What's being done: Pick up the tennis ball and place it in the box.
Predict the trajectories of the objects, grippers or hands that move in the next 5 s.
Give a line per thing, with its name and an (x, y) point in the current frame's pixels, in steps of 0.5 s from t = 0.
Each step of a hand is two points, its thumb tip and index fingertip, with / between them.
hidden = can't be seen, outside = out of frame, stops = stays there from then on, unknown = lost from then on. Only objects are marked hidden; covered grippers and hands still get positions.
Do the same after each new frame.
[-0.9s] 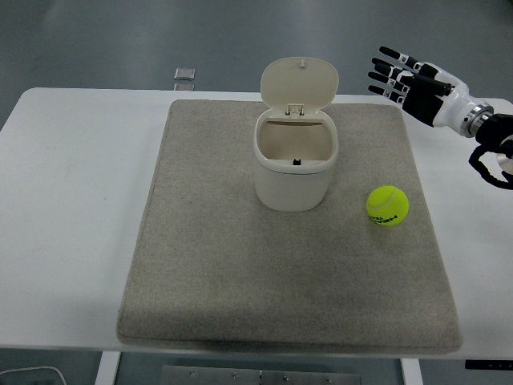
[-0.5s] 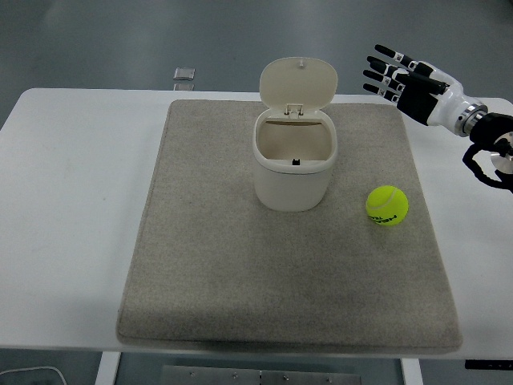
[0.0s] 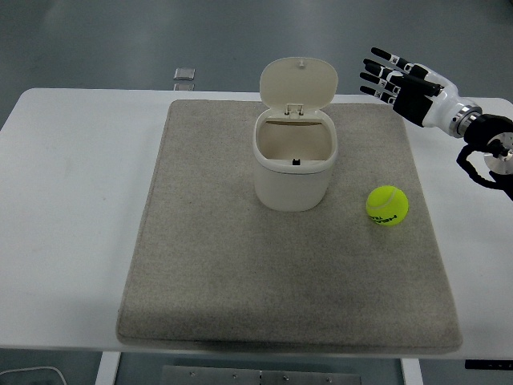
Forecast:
yellow tennis ball: (387, 205) (387, 205) (387, 205) (387, 205) (387, 205) (387, 205) (387, 205) (386, 207) (388, 184) (361, 125) (317, 128)
black and white robot hand: (391, 79)/(372, 50) (386, 80)/(365, 46) (387, 99)/(388, 62) (403, 125)/(396, 76) (411, 184)/(387, 130) (403, 216)/(378, 164) (397, 225)/(373, 175) (387, 228)/(366, 191) (387, 205)/(367, 167) (361, 152)/(338, 106) (317, 152)/(295, 108)

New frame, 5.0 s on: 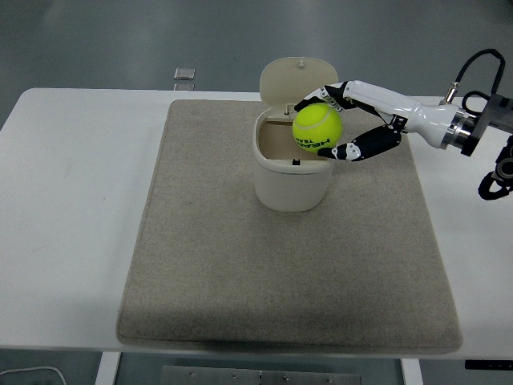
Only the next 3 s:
yellow tennis ball: (317, 128) (313, 125) (309, 164) stops
black and white robot hand: (317, 152)/(295, 108) (313, 148)/(292, 104) (324, 150)/(300, 93) (374, 139)/(355, 79) (393, 105)/(393, 68) (411, 100)/(396, 65) (407, 105)/(390, 69)

